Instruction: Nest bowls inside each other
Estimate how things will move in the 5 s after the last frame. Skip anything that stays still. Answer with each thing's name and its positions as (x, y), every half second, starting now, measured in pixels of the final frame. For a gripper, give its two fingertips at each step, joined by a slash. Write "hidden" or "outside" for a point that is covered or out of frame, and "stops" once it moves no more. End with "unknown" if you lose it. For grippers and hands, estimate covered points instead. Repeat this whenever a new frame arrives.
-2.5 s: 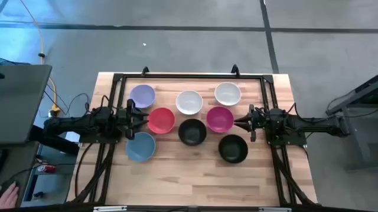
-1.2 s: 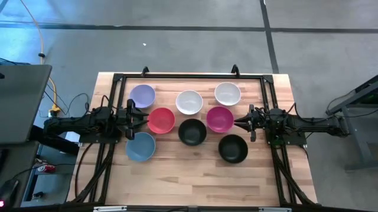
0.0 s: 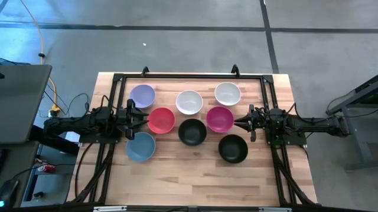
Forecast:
robot's left gripper: (149, 115)/(149, 120) (149, 115)/(149, 120) (149, 115)/(149, 120) (149, 115)/(149, 120) (149, 114)/(149, 119) (149, 114)/(149, 119) (149, 115)/(149, 120) (149, 110)/(149, 115) (145, 104)/(146, 109) stops
robot's right gripper: (234, 124)/(234, 121) (234, 123)/(234, 121) (234, 120)/(234, 118) (246, 93)/(247, 91) (243, 89)/(244, 88) (239, 80)/(241, 78) (240, 78)/(242, 77) (243, 76)/(245, 75) (239, 84)/(240, 83) stops

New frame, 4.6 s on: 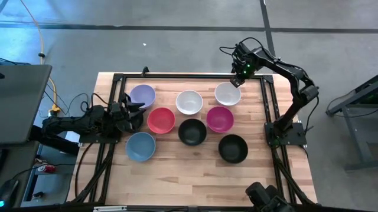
white bowl: (227, 94) (227, 94) (227, 94) (227, 94) (227, 93) (225, 89) (223, 84) (213, 97) (200, 116) (194, 126) (191, 131)
robot's right gripper: (238, 83)/(242, 79) (238, 86)/(242, 83) (235, 89)/(239, 86) (235, 90)/(238, 88) (237, 89)/(238, 88) (238, 88)/(238, 88) (233, 77)/(233, 77) (222, 89)/(222, 89) (209, 106)/(209, 106) (202, 116)/(202, 116) (200, 121)/(200, 121)

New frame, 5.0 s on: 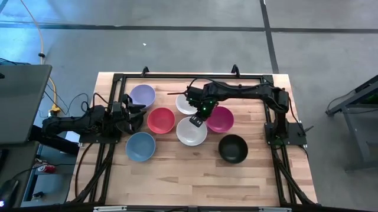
robot's left gripper: (146, 106)/(147, 111) (146, 106)/(147, 111) (146, 106)/(147, 111) (147, 106)/(148, 111) (138, 91)/(141, 93) (156, 98)/(158, 103) (163, 102)/(163, 107) (161, 105)/(161, 109) (163, 105)/(162, 110) (163, 106)/(163, 111) (163, 109)/(162, 113)
robot's right gripper: (200, 121)/(200, 121) (201, 123)/(201, 123) (200, 122)/(200, 122) (196, 122)/(199, 118) (187, 101)/(188, 96) (195, 101)/(195, 95) (199, 108)/(196, 102) (209, 112)/(204, 106) (220, 108)/(214, 102) stops

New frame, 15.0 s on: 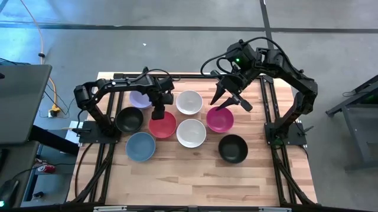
red bowl: (162, 124) (162, 124) (163, 121) (173, 119) (185, 127) (192, 132) stops
robot's left gripper: (164, 110)/(164, 112) (163, 111)/(163, 111) (164, 107)/(164, 107) (176, 104)/(176, 104) (189, 114)/(189, 114) (197, 118)/(197, 118) (196, 120)/(196, 120) (196, 120)/(196, 120) (197, 119)/(196, 121) (198, 110)/(196, 117) (187, 84)/(188, 90)
robot's right gripper: (216, 111)/(211, 106) (216, 111)/(211, 106) (216, 111)/(211, 106) (215, 110)/(211, 105) (224, 109)/(220, 103) (234, 108)/(229, 103) (234, 109)/(230, 104) (235, 109)/(230, 104) (234, 109)/(230, 104) (234, 109)/(230, 104) (221, 99)/(219, 94)

